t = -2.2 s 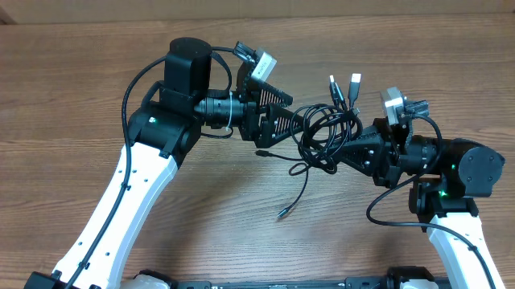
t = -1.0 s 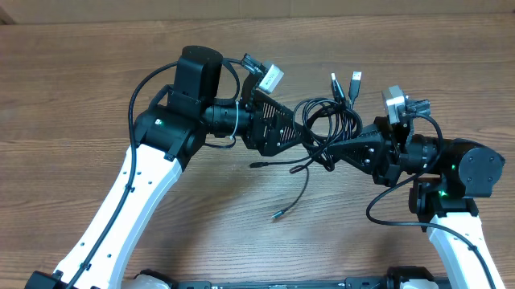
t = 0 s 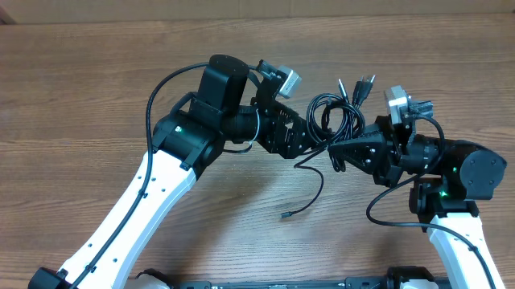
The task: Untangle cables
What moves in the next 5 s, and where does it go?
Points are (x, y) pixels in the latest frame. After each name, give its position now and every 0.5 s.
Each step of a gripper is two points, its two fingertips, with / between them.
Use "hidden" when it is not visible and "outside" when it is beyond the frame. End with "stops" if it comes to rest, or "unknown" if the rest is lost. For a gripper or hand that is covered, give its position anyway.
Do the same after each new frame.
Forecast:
tangled black cable bundle: (336, 131) (331, 131) (312, 135) (284, 142) (256, 149) (263, 148) stops
robot's left gripper: (300, 118)/(326, 136) (296, 128)/(317, 139) (287, 124)/(297, 127) (280, 112)/(280, 112) (265, 101)/(265, 101) (246, 99)/(272, 111) (233, 101)/(271, 116) (235, 120)/(263, 123) (246, 132)/(264, 133) (243, 135)/(262, 134) (248, 133)/(262, 132)
robot's right gripper: (329, 143)/(329, 143) (329, 144)/(329, 144) (328, 141)/(328, 141) (328, 144)/(327, 138) (330, 161)/(326, 127) (330, 160)/(325, 127) (328, 156)/(323, 129) (323, 142)/(319, 128) stops

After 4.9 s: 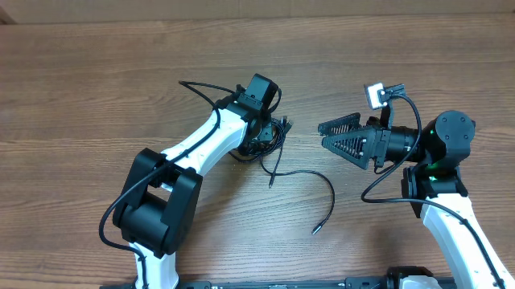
tangled black cable bundle: (266, 148) (266, 148) (266, 148) (272, 140) (283, 128) (298, 137) (312, 140) (319, 135) (323, 136) (337, 165) (323, 152)
robot's left gripper: (247, 133)/(262, 132) (250, 134)/(260, 133) (252, 134)/(258, 133) (255, 133)/(255, 133) (271, 107)/(271, 107) (299, 129)/(300, 129) (320, 131)/(321, 131) (326, 142)/(326, 142) (331, 150)/(332, 151) (334, 158)/(334, 158) (324, 136)/(324, 137)
robot's right gripper: (323, 142)/(319, 128) (323, 142)/(319, 127) (323, 141)/(320, 128) (322, 141)/(320, 131) (321, 140)/(319, 134) (321, 140)/(319, 134) (321, 140)/(319, 134) (321, 139)/(319, 133) (321, 128)/(322, 126) (340, 116)/(345, 122) (348, 117)/(351, 116)

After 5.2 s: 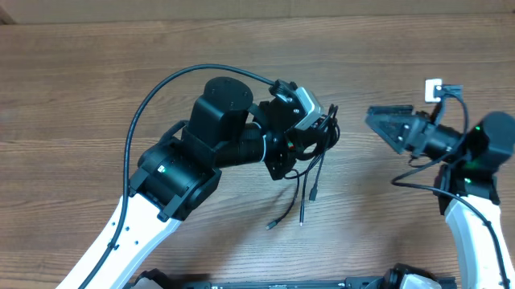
tangled black cable bundle: (317, 147) (329, 153) (347, 161) (349, 163) (350, 163) (352, 158) (361, 148) (364, 145) (365, 141) (365, 136) (364, 123)
robot's left gripper: (324, 134)/(324, 134) (336, 142)/(336, 142) (360, 151)/(360, 151) (362, 156)/(362, 156) (364, 157)/(364, 157) (342, 121)/(369, 162) (301, 122)/(341, 143) (313, 127)/(351, 148) (329, 124)/(366, 145) (346, 130)/(353, 135) (342, 117)/(342, 117)
robot's right gripper: (367, 121)/(368, 111) (365, 141)/(369, 108) (355, 150)/(359, 111) (356, 143)/(359, 121) (357, 133)/(357, 133) (362, 130)/(362, 130) (376, 122)/(377, 122) (378, 118)/(378, 118) (380, 115)/(380, 115) (382, 113)/(382, 113) (378, 118)/(378, 118)

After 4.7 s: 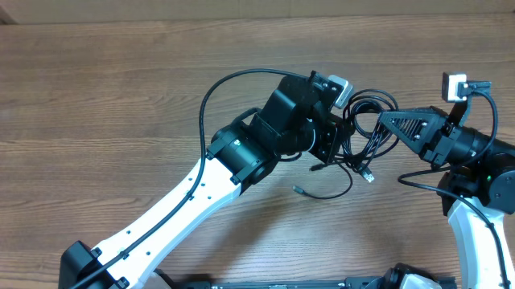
tangled black cable bundle: (365, 134) (364, 115) (359, 94) (353, 78) (338, 78) (323, 78) (345, 92) (316, 82) (291, 75) (296, 82) (304, 89)
robot's left gripper: (351, 128)/(352, 128) (341, 99)/(341, 99) (326, 65)/(326, 65) (329, 42)/(330, 42) (319, 48)/(319, 48) (288, 53)/(288, 53) (323, 85)/(323, 85) (270, 74)/(270, 74) (260, 74)/(260, 74) (272, 84)/(273, 84) (284, 91)/(284, 91)
robot's right gripper: (381, 114)/(381, 114) (377, 121)/(377, 121) (377, 118)/(377, 118) (378, 115)/(378, 115) (375, 110)/(375, 110) (379, 113)/(371, 115) (382, 106)/(374, 106) (382, 73)/(371, 86) (330, 71)/(336, 88) (309, 78)/(327, 87) (321, 70)/(329, 73)

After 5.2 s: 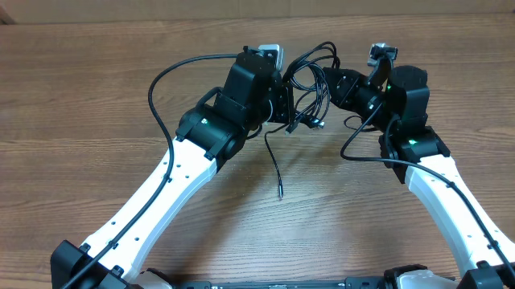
tangled black cable bundle: (307, 92) (312, 109) (316, 126) (317, 136) (308, 137) (307, 130) (319, 123) (331, 116) (328, 117) (313, 129) (301, 145)
robot's left gripper: (290, 91)/(290, 91) (300, 100)/(301, 100) (307, 119)/(307, 119) (298, 140)/(298, 140) (287, 132)/(287, 132) (271, 117)/(271, 118) (288, 108)/(288, 108) (305, 99)/(305, 99) (312, 106)/(312, 106) (293, 133)/(293, 133) (277, 145)/(277, 145)
robot's right gripper: (325, 74)/(325, 74) (349, 75)/(349, 75) (370, 68)/(371, 68) (401, 46)/(405, 45) (378, 88)/(415, 100) (344, 134)/(373, 149) (327, 115)/(335, 139) (324, 107)/(327, 132) (321, 119)/(321, 119) (361, 137)/(361, 137) (389, 146)/(389, 146)

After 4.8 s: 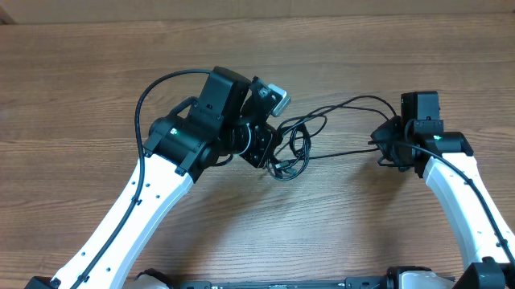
tangled black cable bundle: (303, 140) (298, 152) (295, 159) (298, 154) (318, 154) (320, 149) (321, 138) (320, 106) (327, 98) (325, 107) (300, 110)
robot's left gripper: (279, 140)/(280, 140) (270, 158)/(270, 158) (269, 147)/(270, 147) (279, 138)/(279, 138) (303, 138)/(303, 138) (288, 122)/(309, 144) (274, 123)/(297, 141) (265, 103)/(290, 119) (260, 88)/(278, 99) (260, 95)/(277, 104) (261, 93)/(276, 101)
robot's right gripper: (382, 143)/(382, 143) (394, 147)/(398, 152) (326, 161)/(354, 172) (318, 153)/(315, 143) (319, 149)/(316, 144) (317, 144)/(317, 143) (319, 129)/(319, 129) (323, 90)/(323, 90) (331, 83)/(331, 83) (326, 97)/(326, 97) (298, 99)/(298, 99)

